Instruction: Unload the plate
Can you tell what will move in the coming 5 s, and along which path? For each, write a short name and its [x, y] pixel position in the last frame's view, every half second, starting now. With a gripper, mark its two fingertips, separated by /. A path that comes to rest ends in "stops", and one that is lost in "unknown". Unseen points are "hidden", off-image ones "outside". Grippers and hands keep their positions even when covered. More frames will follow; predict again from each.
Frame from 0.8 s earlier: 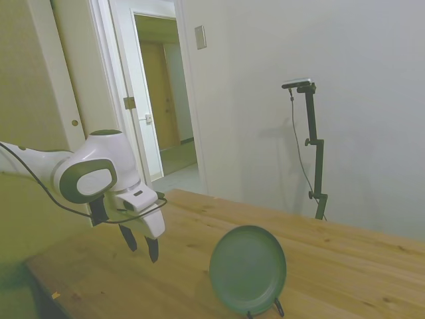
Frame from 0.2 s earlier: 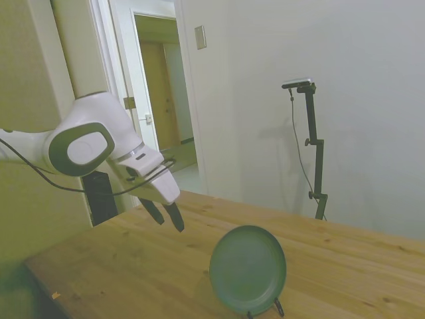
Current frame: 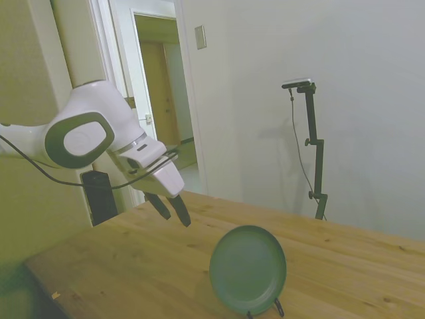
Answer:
green plate: [248, 270] [248, 270] [248, 270] [248, 270] [248, 270] [248, 270] [245, 267] [250, 267] [257, 265] [266, 252] [271, 221]
black wire plate stand: [252, 288] [252, 288] [252, 288] [252, 288] [252, 288] [252, 288] [251, 283] [259, 282] [264, 285] stops
gripper: [188, 223]/[170, 216] [224, 235]/[203, 223] [236, 242]/[209, 228] [246, 242]/[216, 228] [253, 247]/[224, 232] [248, 243]/[220, 230] [231, 238]/[215, 230] [228, 238]/[222, 235] [231, 237]/[231, 237] [240, 223]/[240, 223] [244, 191]/[244, 191]

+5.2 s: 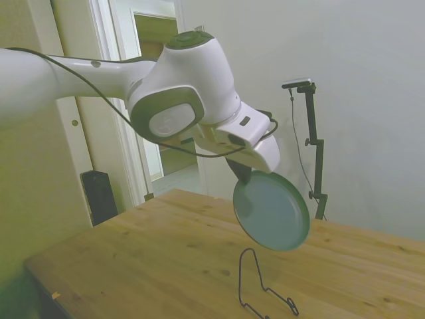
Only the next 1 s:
green plate: [272, 210] [282, 219] [289, 232]
gripper: [248, 181]/[248, 181] [265, 183]/[265, 183] [271, 214]/[271, 214]

